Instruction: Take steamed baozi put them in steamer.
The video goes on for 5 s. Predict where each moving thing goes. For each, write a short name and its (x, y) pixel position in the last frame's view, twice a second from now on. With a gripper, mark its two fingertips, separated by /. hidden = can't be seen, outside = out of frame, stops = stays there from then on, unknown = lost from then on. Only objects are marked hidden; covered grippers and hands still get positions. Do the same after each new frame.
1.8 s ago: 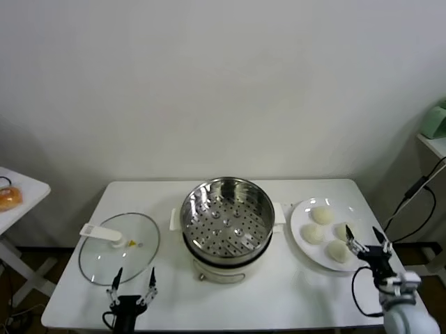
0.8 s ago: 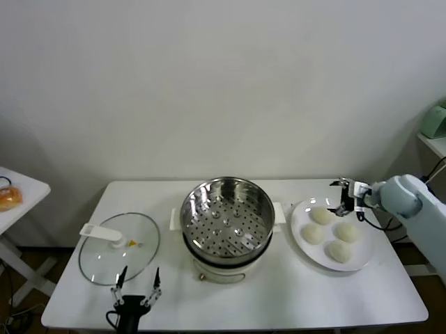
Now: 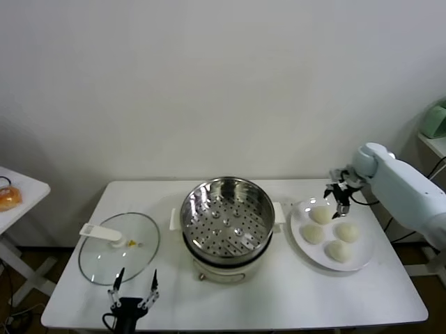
white baozi: (322, 215) (322, 215) (321, 215) (321, 214) (320, 211) (321, 188) (299, 177) (262, 182) (230, 188) (226, 195) (224, 199)
robot's right gripper: (322, 199)/(330, 220) (321, 204)/(329, 224) (320, 204)/(328, 224) (319, 205)/(325, 224) (318, 205)/(324, 220) (320, 178)/(328, 193) (283, 150)/(296, 165) (239, 167)/(259, 176) (218, 189)/(238, 193) (216, 194)/(236, 197) (212, 198)/(232, 201)

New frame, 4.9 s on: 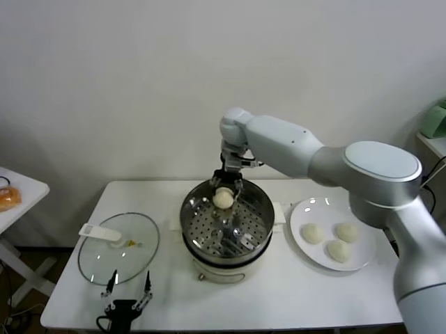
white baozi: (312, 233) (312, 233) (312, 233) (312, 233) (312, 233) (312, 233) (312, 233) (312, 233) (308, 226) (301, 208) (293, 190)
robot's right gripper: (213, 197)/(232, 200) (213, 201)/(233, 203) (213, 195)/(239, 199) (248, 173)/(274, 182) (291, 180)/(308, 201) (306, 207)/(317, 229) (309, 216)/(318, 238) (309, 221)/(318, 242) (308, 224)/(316, 240) (312, 217)/(318, 231) (299, 185)/(307, 201)

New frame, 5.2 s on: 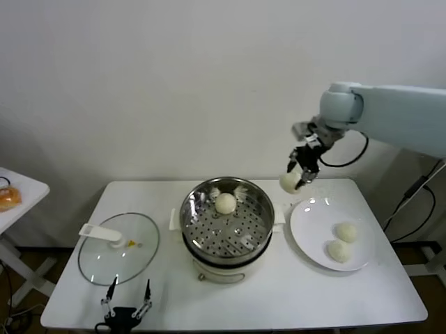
white baozi: (291, 182) (241, 185) (212, 200) (207, 214) (206, 220) stops
robot's right gripper: (284, 174)/(292, 190) (234, 176)/(241, 194) (206, 194)/(211, 211) (204, 208)/(209, 224) (202, 214)/(208, 230) (206, 204)/(216, 228) (263, 194)/(274, 218) (321, 210)/(334, 234) (339, 226)/(351, 251) (337, 236)/(348, 260) (336, 240)/(346, 263)

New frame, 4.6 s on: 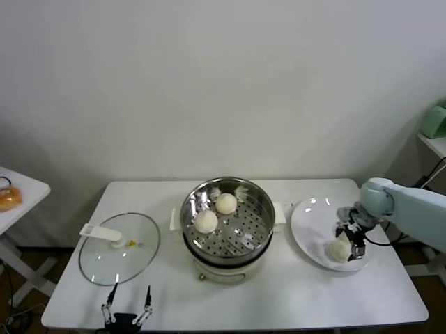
white baozi: (339, 250) (340, 250) (338, 242) (308, 210) (278, 201) (247, 227) (236, 235) (230, 240) stops
robot's right gripper: (336, 238)/(347, 262) (336, 240)/(345, 262) (333, 234)/(343, 254) (306, 201)/(323, 219) (259, 193)/(284, 206) (232, 227)/(258, 233) (222, 238)/(246, 243) (215, 238)/(243, 244) (235, 216)/(263, 228) (298, 195)/(316, 216) (328, 202)/(341, 224)

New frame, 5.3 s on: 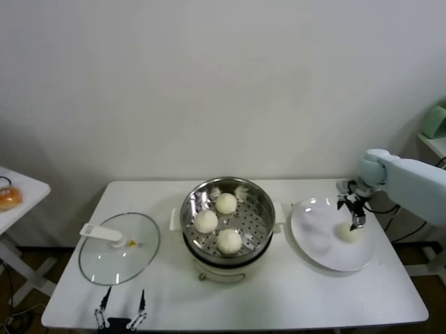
white baozi: (347, 232) (347, 232) (347, 231) (342, 212) (299, 190) (263, 199) (253, 209) (249, 216) stops
robot's right gripper: (338, 210)/(349, 232) (344, 219)/(354, 242) (346, 223)/(353, 240) (341, 206)/(348, 224) (301, 182)/(306, 202) (265, 190)/(270, 210) (253, 200)/(258, 220) (248, 207)/(254, 227) (246, 194)/(253, 219) (248, 168)/(244, 194) (265, 159)/(248, 182)

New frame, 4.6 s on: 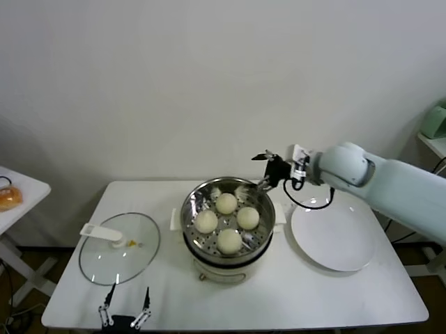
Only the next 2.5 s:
robot's right gripper: (251, 163)/(244, 189) (268, 160)/(249, 182) (300, 208)/(275, 221) (328, 248)/(300, 252) (337, 262)/(308, 263) unknown

